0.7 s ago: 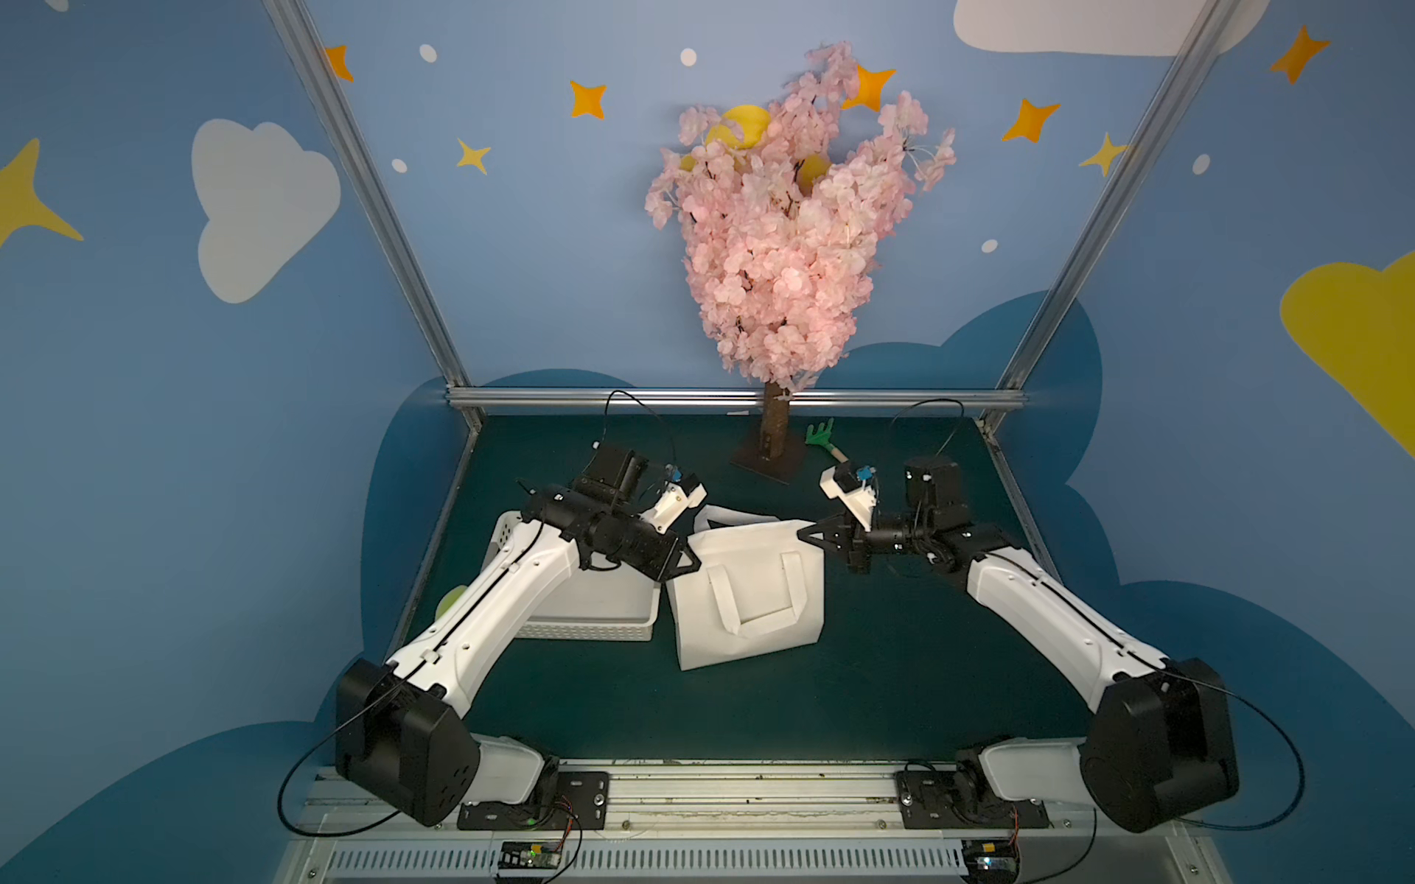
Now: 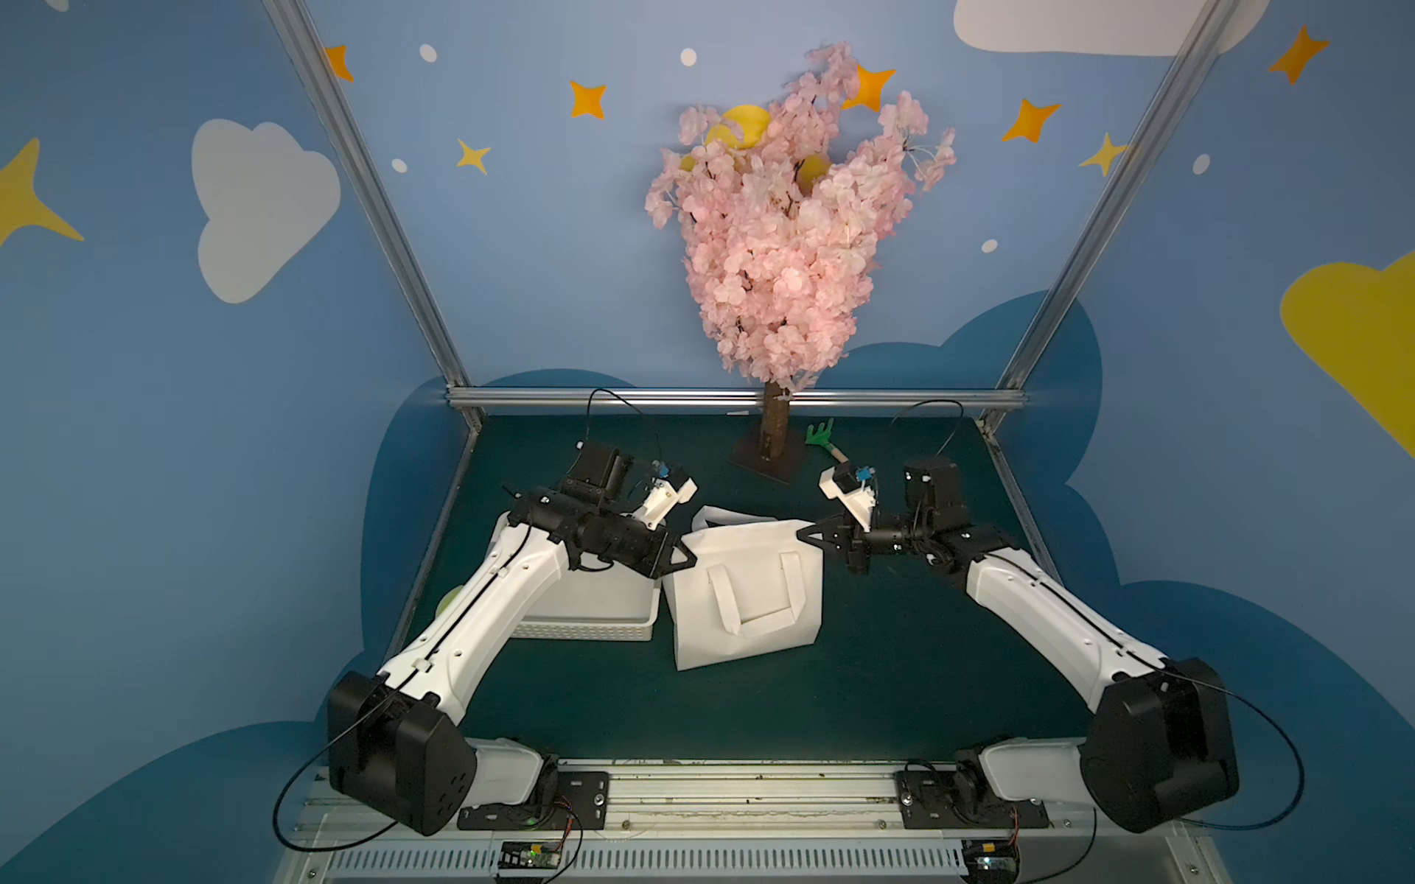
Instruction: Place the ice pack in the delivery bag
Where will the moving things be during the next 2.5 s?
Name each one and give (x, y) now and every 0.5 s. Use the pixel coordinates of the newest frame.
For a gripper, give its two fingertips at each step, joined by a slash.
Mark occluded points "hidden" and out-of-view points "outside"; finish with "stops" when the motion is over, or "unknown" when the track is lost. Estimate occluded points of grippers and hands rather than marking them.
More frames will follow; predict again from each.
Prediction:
robot's left gripper: (692, 559)/(693, 560) (676, 541)/(702, 554) (595, 483)/(651, 490) (542, 545)/(599, 537) stops
robot's right gripper: (799, 534)/(799, 534) (802, 544)/(812, 520) (847, 528)/(886, 497) (896, 551)/(951, 547) (897, 544)/(949, 542) (893, 539)/(943, 537)

